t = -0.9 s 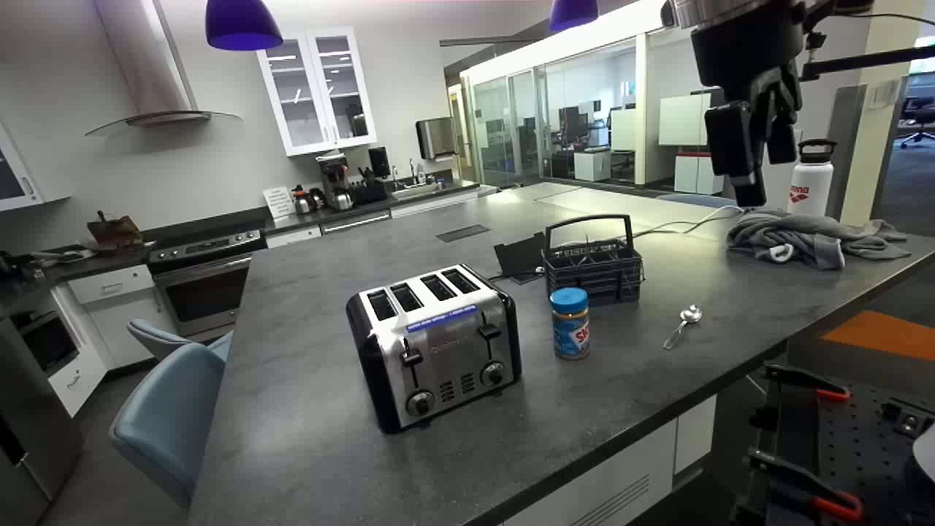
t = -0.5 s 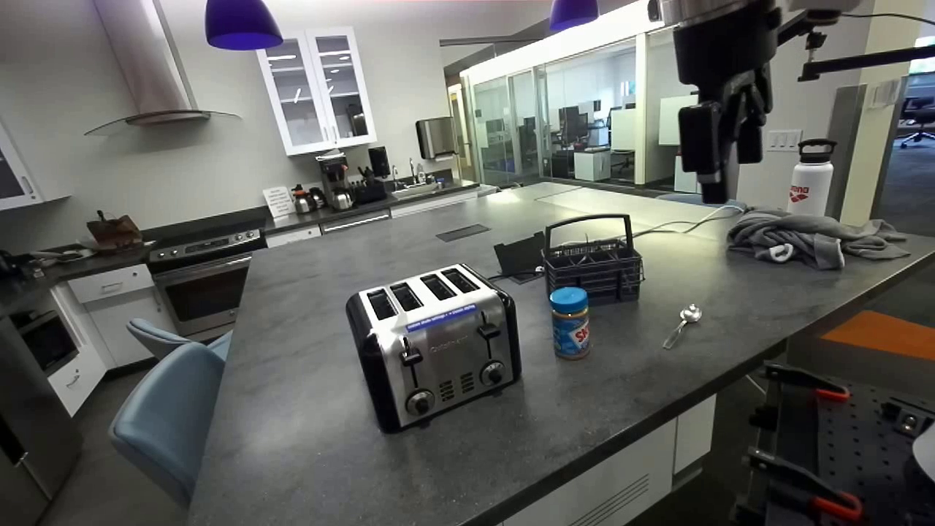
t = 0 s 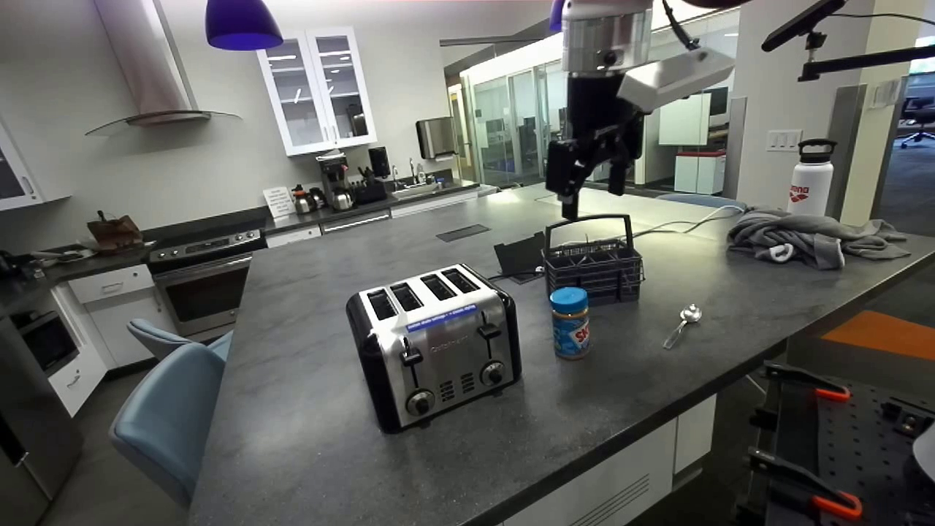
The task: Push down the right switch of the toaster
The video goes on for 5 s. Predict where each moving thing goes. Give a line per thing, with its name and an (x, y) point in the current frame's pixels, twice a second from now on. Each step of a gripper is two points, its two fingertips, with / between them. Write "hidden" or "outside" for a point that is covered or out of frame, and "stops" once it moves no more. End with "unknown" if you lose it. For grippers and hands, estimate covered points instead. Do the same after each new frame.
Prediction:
black toaster lever: (488, 332) (488, 332) (488, 332) (488, 332) (488, 332) (488, 332) (488, 332) (489, 336) (490, 343) (492, 354) (494, 361)
gripper: (612, 194)/(570, 217) (558, 232)/(515, 249) (552, 240)/(511, 255) (519, 285)/(502, 291) (507, 309)/(506, 309) (501, 318)/(501, 318) (495, 324)/(495, 324) (490, 330)/(490, 330) (492, 335)/(491, 335) (494, 346)/(493, 347) (495, 355)/(495, 355)

